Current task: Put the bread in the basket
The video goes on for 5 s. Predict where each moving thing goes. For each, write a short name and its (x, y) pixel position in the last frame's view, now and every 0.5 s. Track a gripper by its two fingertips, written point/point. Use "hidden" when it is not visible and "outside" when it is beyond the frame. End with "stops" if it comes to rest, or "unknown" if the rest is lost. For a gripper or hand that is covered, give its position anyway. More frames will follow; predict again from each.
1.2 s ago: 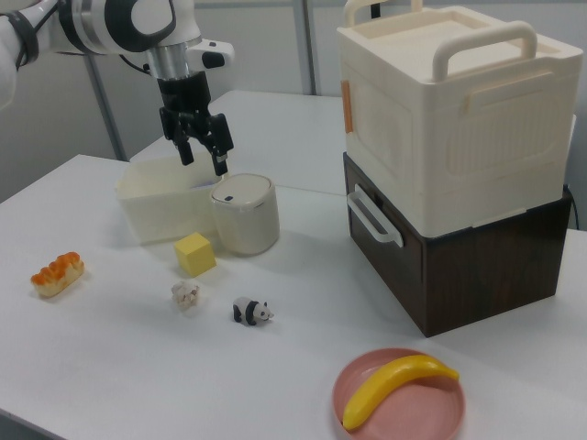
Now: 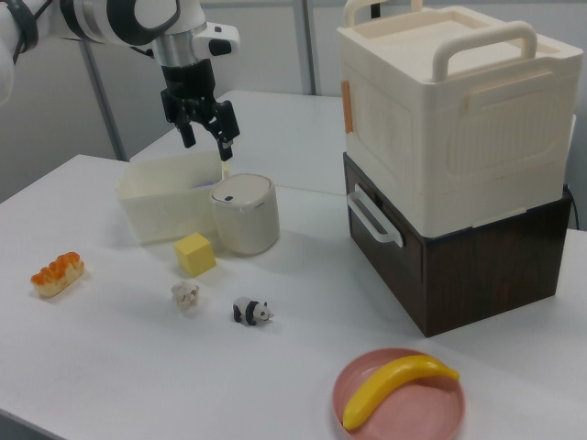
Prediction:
orange-topped bread: (58, 274) (58, 274) (58, 274) (58, 274) (58, 274) (58, 274) (58, 274) (60, 269) (73, 237) (86, 205) (122, 191)
gripper: (226, 158)/(193, 147) (220, 160)/(187, 150) (222, 162)/(186, 152) (206, 168)/(168, 159) (133, 181)/(94, 176) (73, 224)/(37, 221) (68, 263)/(34, 260) (73, 269)/(49, 269) (61, 270)/(57, 270) (76, 214)/(73, 214) (140, 178)/(135, 177)

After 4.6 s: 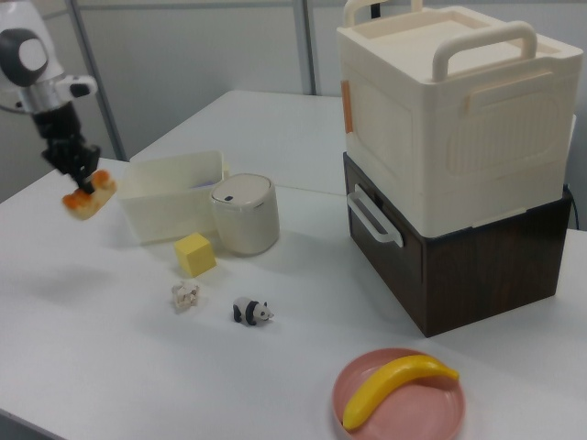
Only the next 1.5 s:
orange-topped bread: (90, 195) (135, 189) (159, 185) hidden
gripper: (91, 194)/(88, 194) (152, 179)/(147, 177) (170, 172)/(149, 159) (188, 166)/(160, 157)

